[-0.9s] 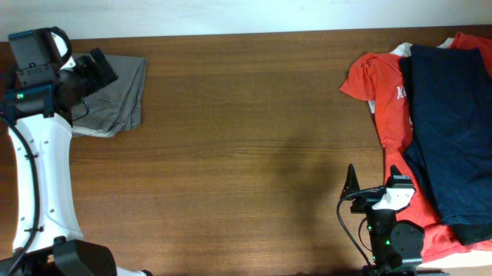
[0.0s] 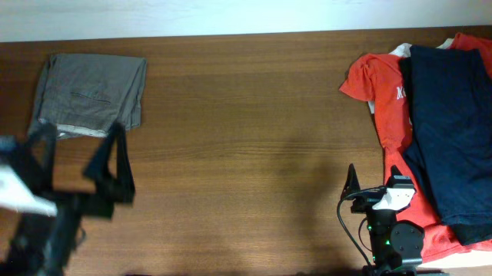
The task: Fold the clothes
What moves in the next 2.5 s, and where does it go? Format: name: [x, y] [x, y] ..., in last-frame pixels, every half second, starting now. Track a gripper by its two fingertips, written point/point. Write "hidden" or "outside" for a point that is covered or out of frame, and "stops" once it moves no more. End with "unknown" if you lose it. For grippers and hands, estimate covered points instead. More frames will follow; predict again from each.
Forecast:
robot's left gripper: [57, 123]/[120, 124] [128, 183]/[169, 181] [125, 170]/[165, 168] [130, 175]/[171, 175] stops

